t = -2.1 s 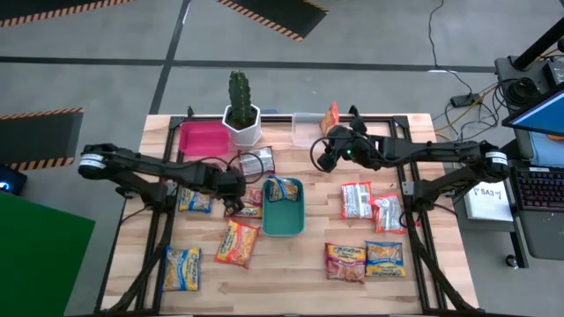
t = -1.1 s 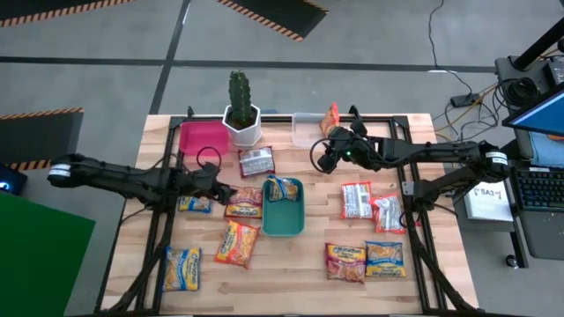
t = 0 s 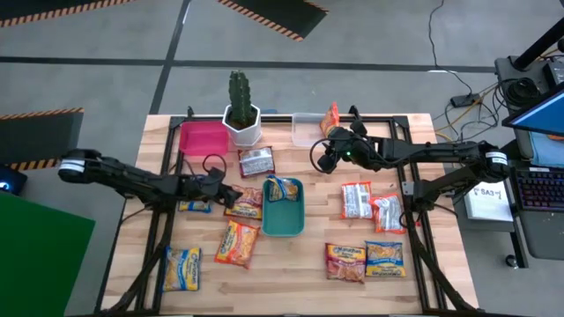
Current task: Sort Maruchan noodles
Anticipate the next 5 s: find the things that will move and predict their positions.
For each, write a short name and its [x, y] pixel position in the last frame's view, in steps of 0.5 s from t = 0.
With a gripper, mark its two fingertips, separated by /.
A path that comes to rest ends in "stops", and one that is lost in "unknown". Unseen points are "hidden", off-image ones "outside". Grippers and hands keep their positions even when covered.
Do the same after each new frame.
dark red noodle packet: [244, 202] [233, 183] [223, 165] [210, 146] [197, 133] [196, 133] [195, 133] [193, 135] stops
robot's left gripper: [234, 189]/[242, 194] [240, 192]/[242, 194] [229, 176]/[229, 176] [202, 134]/[202, 134] [184, 120]/[184, 120] [192, 123]/[192, 123] [187, 123]/[187, 123] [186, 125]/[187, 127] [180, 125]/[183, 130] [175, 124]/[179, 129] [199, 129]/[204, 134]

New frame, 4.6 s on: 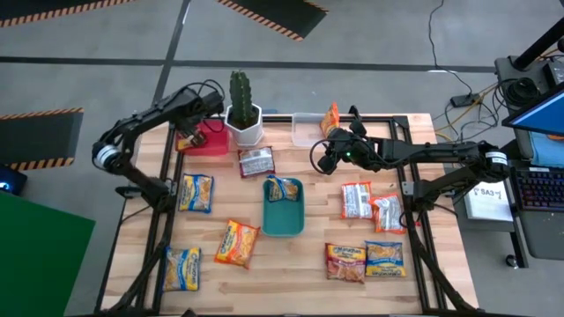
orange noodle packet: [357, 200] [357, 200] [357, 200] [357, 200] [357, 200] [358, 200] [354, 199] [342, 190] [322, 158] [310, 129] [301, 123]
robot's left gripper: [174, 125]/[179, 130] [210, 131]/[215, 136] [247, 159]/[249, 166] [250, 160]/[252, 167] [250, 160]/[252, 167] [251, 160]/[252, 167] [251, 159]/[252, 167] [256, 155]/[257, 163] [255, 150]/[257, 158] stops
robot's right gripper: [323, 143]/[329, 137] [320, 151]/[325, 145] [332, 198]/[336, 193] [354, 215]/[358, 208] [356, 221]/[359, 206] [356, 218]/[359, 205] [354, 209]/[354, 208] [340, 197]/[340, 197] [323, 154]/[323, 154] [311, 122]/[312, 122] [298, 119]/[298, 119]

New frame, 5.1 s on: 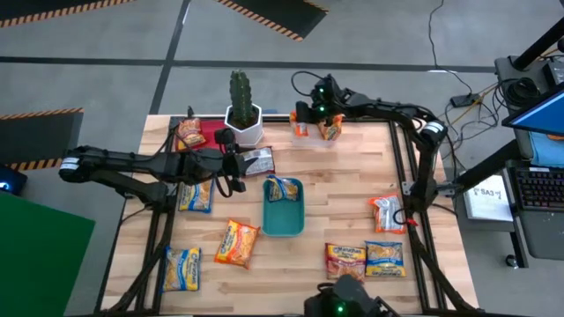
robot's right gripper: [298, 119]/[298, 120] [298, 119]/[301, 119] [298, 116]/[302, 117] [300, 116]/[300, 116] [306, 119]/[306, 119] [301, 115]/[305, 116] [302, 117]/[303, 117] [306, 144]/[306, 143] [334, 203]/[335, 203] [375, 202]/[377, 201] [376, 213]/[387, 209]

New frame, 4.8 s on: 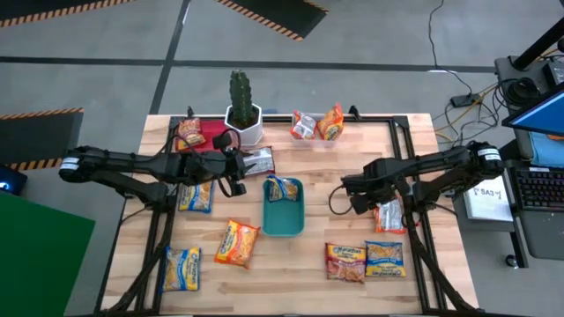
orange noodle packet: [388, 214] [386, 213] [385, 213] [372, 209] [340, 202] [328, 159] [319, 124] [320, 122] [321, 123] [319, 124] [316, 124]
robot's right gripper: [376, 207]/[383, 204] [375, 216]/[390, 212] [373, 216]/[381, 212] [369, 212]/[369, 212] [340, 199]/[340, 199] [317, 160]/[317, 160] [322, 119]/[322, 119] [322, 119]/[322, 119] [326, 119]/[327, 119] [325, 117]/[330, 116] [324, 109]/[326, 108]

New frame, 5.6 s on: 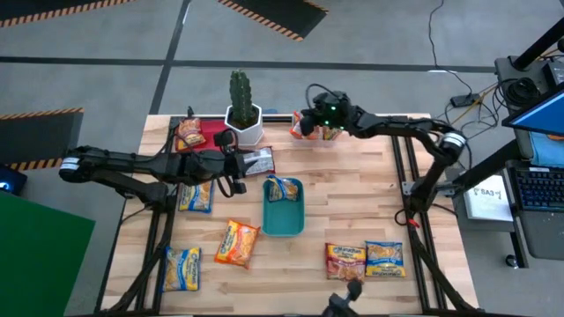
robot's left gripper: [254, 152]/[256, 159] [254, 152]/[256, 159] [253, 152]/[255, 160] [249, 155]/[251, 162] [244, 172]/[246, 179] [226, 207]/[228, 213] [203, 199]/[207, 204] [203, 197]/[207, 202] [202, 190]/[208, 198] [201, 184]/[209, 194] [199, 190]/[207, 199]
robot's right gripper: [302, 111]/[302, 111] [310, 117]/[310, 117] [310, 112]/[310, 112] [312, 114]/[312, 114] [307, 131]/[307, 131] [320, 133]/[320, 133] [318, 136]/[318, 136] stops

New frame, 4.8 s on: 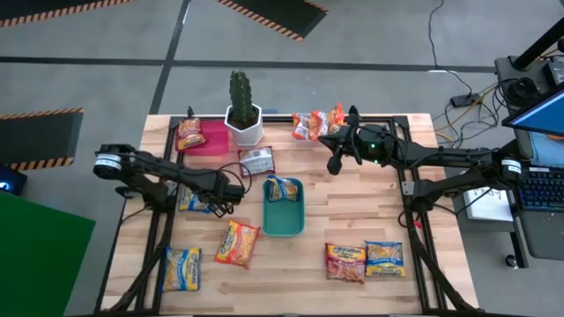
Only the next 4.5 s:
blue noodle packet: [196, 193] [194, 192] [203, 188] [229, 176] [259, 182] [274, 186] [277, 187] [282, 189] [282, 198] [283, 207]
robot's left gripper: [202, 192]/[210, 201] [200, 192]/[206, 198] [209, 192]/[209, 192] [226, 175]/[226, 176] [256, 178]/[256, 178] [268, 183]/[268, 183] [271, 186]/[271, 187] [279, 196]/[279, 197] [277, 196]/[274, 206] [264, 191]/[260, 205]
robot's right gripper: [318, 138]/[318, 138] [318, 138]/[318, 138] [318, 138]/[318, 138] [308, 154]/[308, 153] [295, 174]/[294, 161] [283, 181]/[281, 165] [286, 180]/[285, 178] [298, 180]/[298, 180] [298, 180]/[298, 180] [297, 185]/[297, 185]

